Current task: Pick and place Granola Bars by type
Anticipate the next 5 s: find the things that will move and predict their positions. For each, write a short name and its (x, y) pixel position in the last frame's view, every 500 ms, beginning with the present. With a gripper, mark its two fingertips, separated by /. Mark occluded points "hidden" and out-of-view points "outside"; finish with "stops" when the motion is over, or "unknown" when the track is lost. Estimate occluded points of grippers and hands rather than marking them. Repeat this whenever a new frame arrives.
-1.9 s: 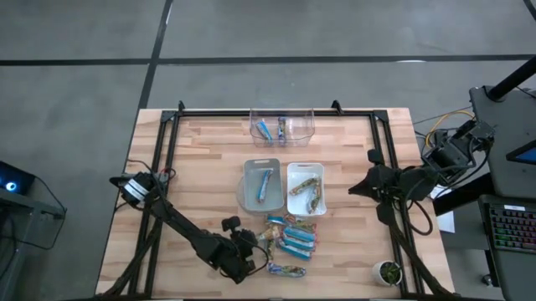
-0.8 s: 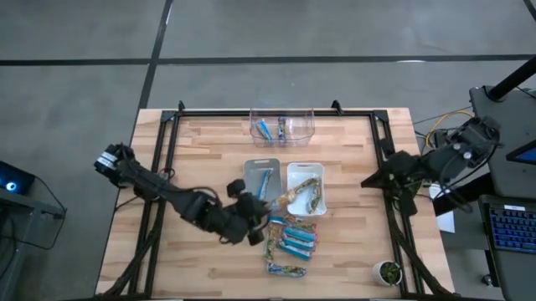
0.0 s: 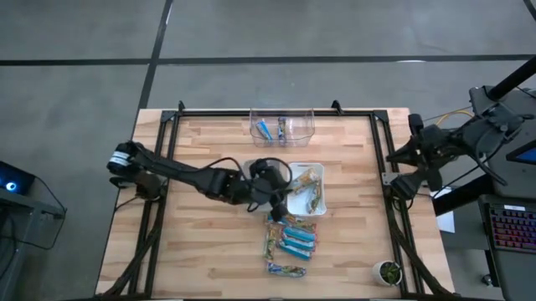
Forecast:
light blue and tan granola bar: (301, 181) (315, 177) (311, 184) (308, 188) (305, 193) (304, 196) (303, 199) stops
robot's left gripper: (290, 184)/(293, 189) (308, 185)/(312, 188) (308, 192)/(311, 192) (307, 189)/(311, 188) (305, 188)/(309, 188) (304, 189)/(309, 189) (301, 189)/(312, 189) (301, 189)/(312, 189) (308, 192)/(308, 192) (321, 203)/(321, 203) (298, 202)/(298, 202)
robot's right gripper: (385, 160)/(385, 160) (384, 158)/(384, 158) (384, 159)/(384, 159) (384, 159)/(384, 159) (384, 159)/(384, 159) (384, 159)/(384, 159) (384, 159)/(384, 159) (384, 159)/(384, 159) (384, 159)/(384, 159) (380, 162)/(380, 162) (372, 168)/(372, 168)

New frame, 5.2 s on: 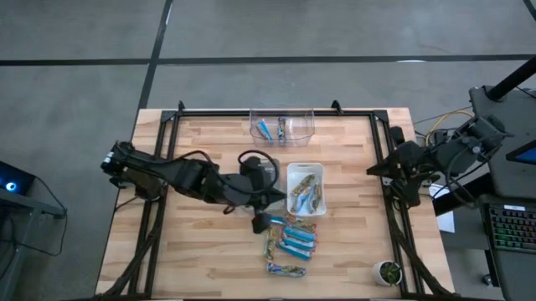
robot's left gripper: (285, 195)/(285, 195) (262, 172)/(262, 172) (242, 177)/(242, 177) (228, 174)/(228, 174) stops
robot's right gripper: (366, 173)/(366, 173) (349, 191)/(349, 191) (331, 209)/(331, 209) (317, 231)/(317, 231) (317, 256)/(317, 256) (307, 264)/(307, 264) (302, 270)/(302, 269) (297, 283)/(298, 268) (289, 282)/(289, 265) (286, 283)/(286, 267) (284, 280)/(285, 265)

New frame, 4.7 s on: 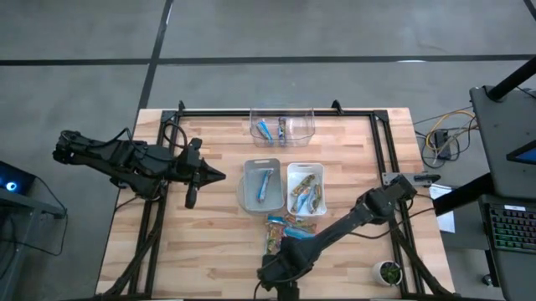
dark blue nut granola bar: hidden hidden (286, 270) hidden hidden hidden (284, 201) (281, 161) (286, 135) (294, 108) (298, 86)
robot's right gripper: (285, 282)/(286, 267) (284, 278)/(285, 263) (283, 274)/(284, 262) (284, 271)/(284, 265) (283, 268)/(283, 265) (280, 248)/(280, 245) (276, 202)/(277, 200) (280, 166)/(281, 164) (284, 141)/(285, 140) (294, 111)/(295, 110) (293, 87)/(294, 87)

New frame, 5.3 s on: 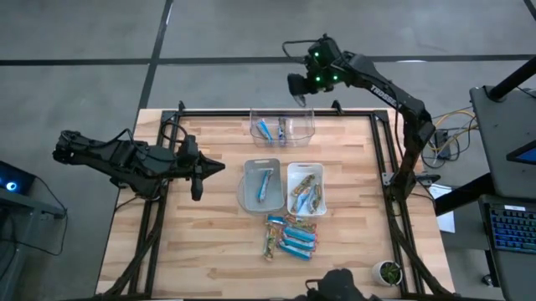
dark blue nut granola bar: (298, 90) (299, 104) (299, 115) (298, 117) (296, 121) (293, 127) stops
robot's right gripper: (293, 91)/(294, 91) (291, 104)/(293, 104) (296, 116)/(297, 116) (295, 116)/(297, 116) (294, 117)/(297, 118) (292, 123)/(299, 124) (286, 120)/(287, 120) (290, 132)/(290, 132) (294, 169)/(294, 169) (300, 208)/(300, 208) (297, 241)/(297, 241)

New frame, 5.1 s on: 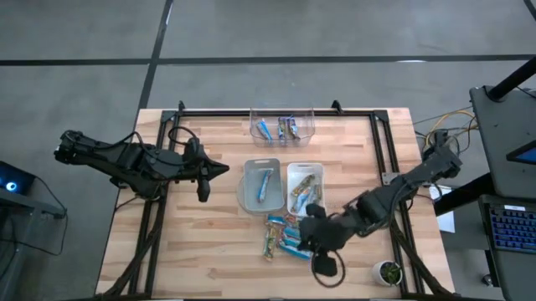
bright blue granola bar: (294, 250) (294, 250) (294, 250) (294, 250) hidden hidden hidden hidden hidden hidden (279, 199)
robot's right gripper: (298, 248)/(298, 248) (301, 262)/(301, 261) (304, 266)/(305, 255) (302, 264)/(305, 252) (298, 265)/(301, 253) (295, 261)/(298, 250) (295, 257)/(297, 249) (296, 253)/(296, 253) (292, 255)/(292, 255) (290, 242)/(290, 241) (277, 206)/(277, 205)

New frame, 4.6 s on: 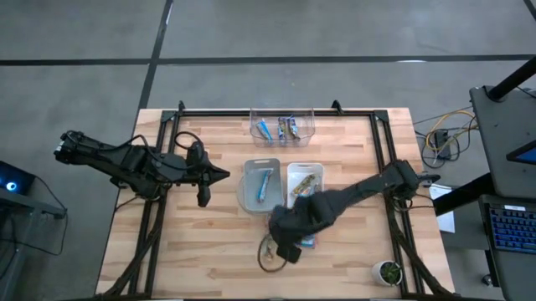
bright blue granola bar: hidden (279, 199) (273, 179) (271, 178) (271, 184) (271, 190) stops
robot's left gripper: (230, 174)/(230, 174) (230, 173)/(230, 173) (230, 173)/(230, 173) (229, 171)/(229, 171) (229, 171)/(229, 171) (229, 171)/(229, 171) (229, 171)/(229, 171) (237, 181)/(237, 181) (260, 204)/(260, 204) (271, 220)/(271, 220) (276, 231)/(276, 231)
robot's right gripper: (288, 234)/(288, 234) (275, 200)/(275, 199) (268, 174)/(269, 174) (268, 178)/(268, 178) (271, 184)/(271, 184) (267, 186)/(275, 184) (267, 185)/(271, 180) (288, 180)/(288, 180) (306, 168)/(306, 168) (307, 168)/(307, 168) (311, 168)/(311, 168)

